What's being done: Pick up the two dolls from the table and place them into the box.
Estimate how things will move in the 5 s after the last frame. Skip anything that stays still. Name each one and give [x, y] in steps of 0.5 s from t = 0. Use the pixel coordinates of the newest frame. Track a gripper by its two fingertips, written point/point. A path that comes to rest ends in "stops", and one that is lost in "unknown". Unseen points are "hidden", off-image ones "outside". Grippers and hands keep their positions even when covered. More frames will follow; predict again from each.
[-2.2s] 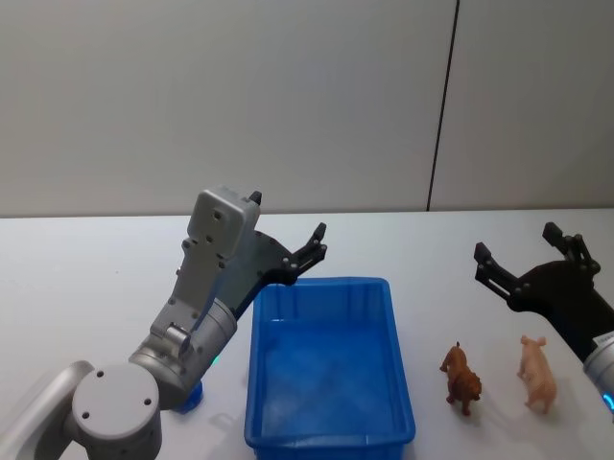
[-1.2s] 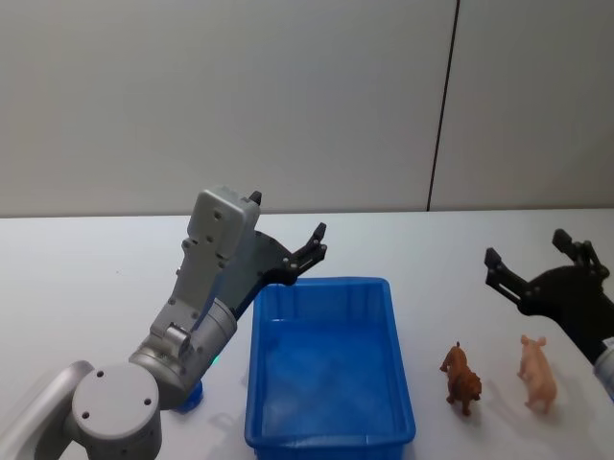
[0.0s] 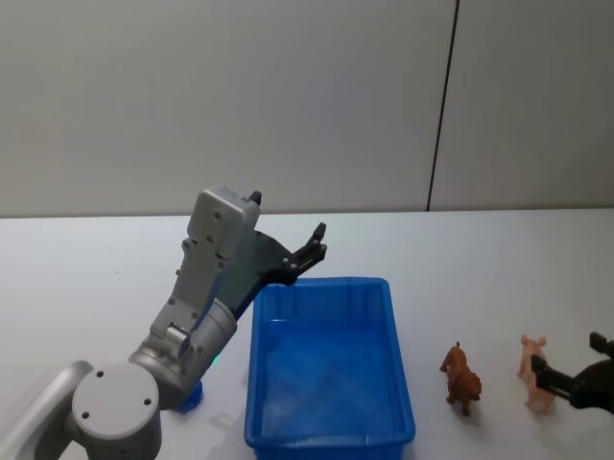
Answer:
pink toy pig: [537, 374] [537, 374] [537, 374] [535, 369] [526, 343] [496, 301] [444, 268] [365, 316] [351, 388] [342, 397] [342, 397]
robot's right gripper: [535, 363]/[591, 341] [524, 390]/[577, 367] [517, 402]/[564, 382] [522, 401]/[546, 391] [522, 375]/[540, 367] [497, 328]/[515, 318] [443, 309]/[458, 294] [373, 356]/[386, 337] [346, 391]/[374, 349] [375, 371]/[414, 326] [422, 377]/[465, 338]

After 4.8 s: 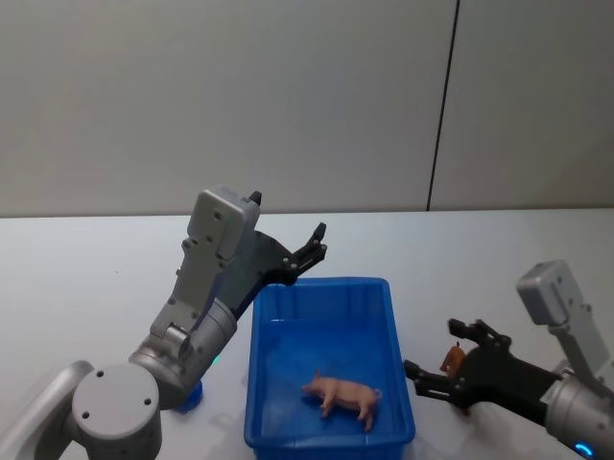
pink toy pig: [342, 397] [342, 397] [342, 397] [342, 397] [342, 397] [342, 397] [339, 400] [323, 413] stops
brown toy lion: [461, 379] [461, 379] [461, 379] [462, 373] [454, 344] [418, 311] [370, 334] [352, 368] stops
robot's left gripper: [258, 194]/[319, 225] [258, 194]/[319, 225] [258, 194]/[319, 225] [258, 194]/[319, 225] [258, 194]/[319, 225] [258, 194]/[319, 225] [258, 194]/[319, 225] [258, 194]/[319, 225] [258, 194]/[319, 225] [245, 200]/[306, 231] [197, 249]/[260, 275]
robot's right gripper: [405, 370]/[447, 329] [438, 390]/[482, 353] [448, 404]/[491, 369] [456, 399]/[481, 380] [454, 364]/[473, 349] [416, 328]/[435, 309] [365, 338]/[390, 310] [362, 341]/[402, 297] [410, 336]/[453, 298] [434, 338]/[477, 303] [441, 339]/[485, 304]

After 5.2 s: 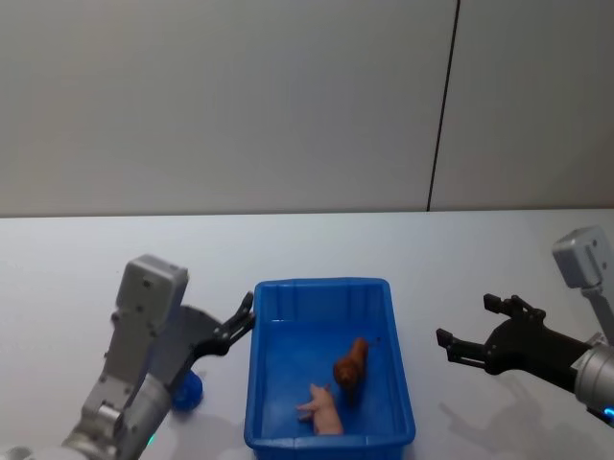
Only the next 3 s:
round blue toy: [184, 392] [184, 392] [182, 391] [181, 389] [180, 377] [200, 331] [260, 309]
robot's left gripper: [183, 272]/[246, 296] [162, 329]/[223, 346] [154, 365]/[211, 379] [155, 373]/[202, 386] [166, 367]/[195, 377] [183, 318]/[208, 327] [254, 259]/[282, 272]

